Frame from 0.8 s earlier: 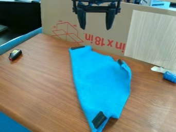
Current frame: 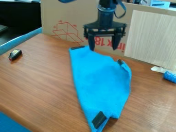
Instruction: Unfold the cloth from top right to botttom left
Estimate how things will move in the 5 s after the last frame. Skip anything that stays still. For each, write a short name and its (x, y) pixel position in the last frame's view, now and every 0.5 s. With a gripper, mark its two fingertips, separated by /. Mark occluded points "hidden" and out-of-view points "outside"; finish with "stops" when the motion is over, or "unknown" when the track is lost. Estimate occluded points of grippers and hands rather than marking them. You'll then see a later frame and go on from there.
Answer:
blue cloth with black tape: (100, 84) (100, 84) (100, 84) (100, 84) (100, 84) (100, 84) (98, 82) (97, 83) (91, 82) (78, 82) (66, 83)
black robot gripper: (92, 51)/(114, 50) (104, 57)/(126, 56) (113, 62)/(132, 60) (115, 64)/(131, 63) (116, 65)/(129, 65) (119, 65)/(125, 65) (115, 55)/(120, 55) (85, 51)/(90, 51) (57, 49)/(63, 49) (29, 50)/(34, 50) (13, 54)/(18, 52)

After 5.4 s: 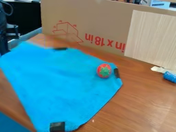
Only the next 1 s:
blue cloth with black tape: (57, 84) (51, 87) (47, 88)
red toy strawberry: (104, 71) (100, 72) (96, 72)

